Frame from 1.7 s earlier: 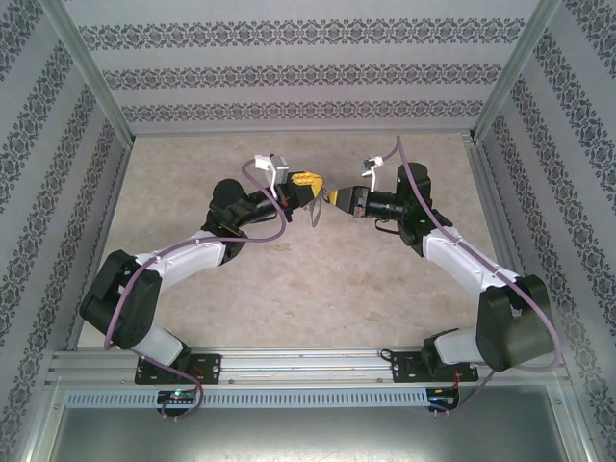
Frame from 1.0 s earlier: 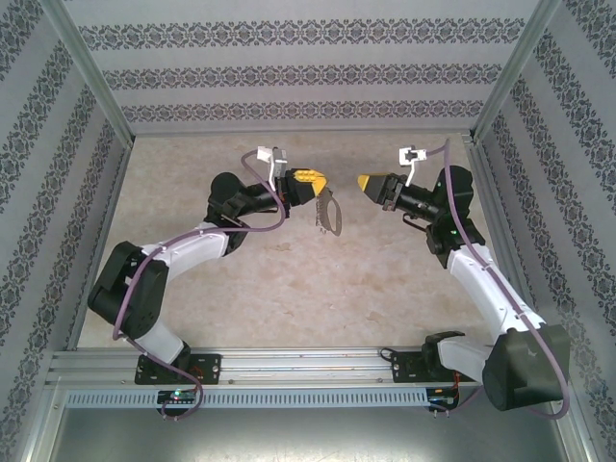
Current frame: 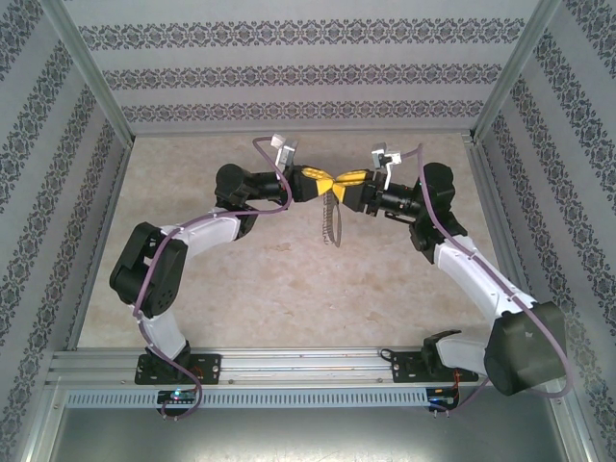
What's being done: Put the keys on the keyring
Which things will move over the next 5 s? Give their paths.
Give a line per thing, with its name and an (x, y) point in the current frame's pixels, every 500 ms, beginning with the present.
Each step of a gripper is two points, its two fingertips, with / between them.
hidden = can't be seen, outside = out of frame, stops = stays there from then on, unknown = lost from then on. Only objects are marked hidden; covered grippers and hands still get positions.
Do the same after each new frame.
robot's left gripper: (331, 181)/(331, 181) (330, 177)/(330, 177) (330, 176)/(330, 176) (330, 178)/(330, 178) (330, 179)/(330, 179) (330, 177)/(330, 181) (314, 171)/(314, 179) (321, 177)/(320, 185) (333, 184)/(331, 191) (336, 190)/(334, 195) (337, 192)/(337, 192)

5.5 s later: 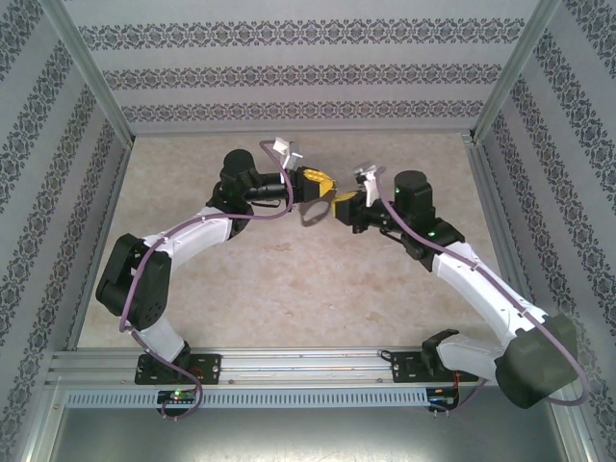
metal keyring plate with rings: (315, 208) (340, 203) (323, 198) (316, 197) (340, 205) (333, 207) (333, 202) (330, 200) (333, 203) (335, 206) (328, 207)
robot's right gripper: (330, 204)/(333, 202) (353, 195)/(363, 189) (330, 196)/(338, 189) (327, 193)/(337, 185) (354, 184)/(366, 176) (345, 198)/(356, 186) (338, 200)/(349, 187) (337, 196)/(345, 185) (341, 191)/(342, 190) (345, 189)/(346, 189) (345, 188)/(346, 187)

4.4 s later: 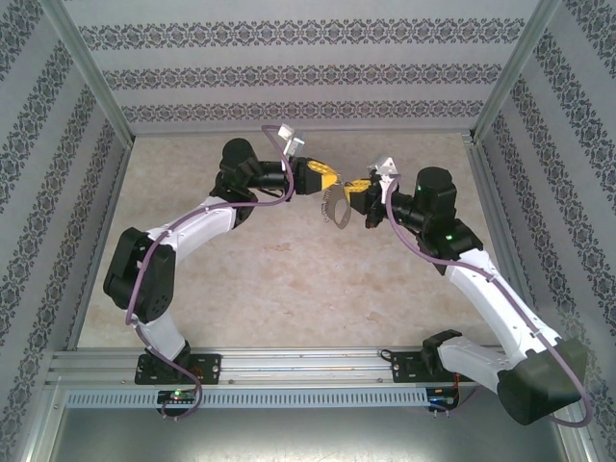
metal keyring plate with rings: (336, 206) (330, 207) (323, 208) (320, 206) (320, 200) (320, 193) (319, 194) (315, 204) (293, 223) (286, 238) (291, 235)
black-headed key: (337, 178) (338, 182) (340, 186) (340, 189) (339, 188) (338, 188) (338, 188) hidden hidden (262, 258) (263, 257)
robot's left gripper: (336, 177)/(336, 177) (337, 189)/(337, 189) (333, 188)/(333, 188) (333, 188)/(333, 189) (332, 187)/(332, 187) (323, 183)/(330, 197) (284, 174)/(298, 187) (276, 176)/(292, 187) (263, 178)/(280, 190) (250, 179)/(272, 193) (211, 191)/(247, 199)
robot's right gripper: (345, 189)/(346, 188) (346, 188)/(346, 187) (345, 189)/(346, 188) (343, 190)/(344, 189) (343, 187)/(343, 187) (345, 171)/(346, 170) (322, 174)/(322, 173) (313, 215)/(313, 214) (284, 236)/(284, 236) (269, 259)/(285, 253) (361, 195)/(390, 195)

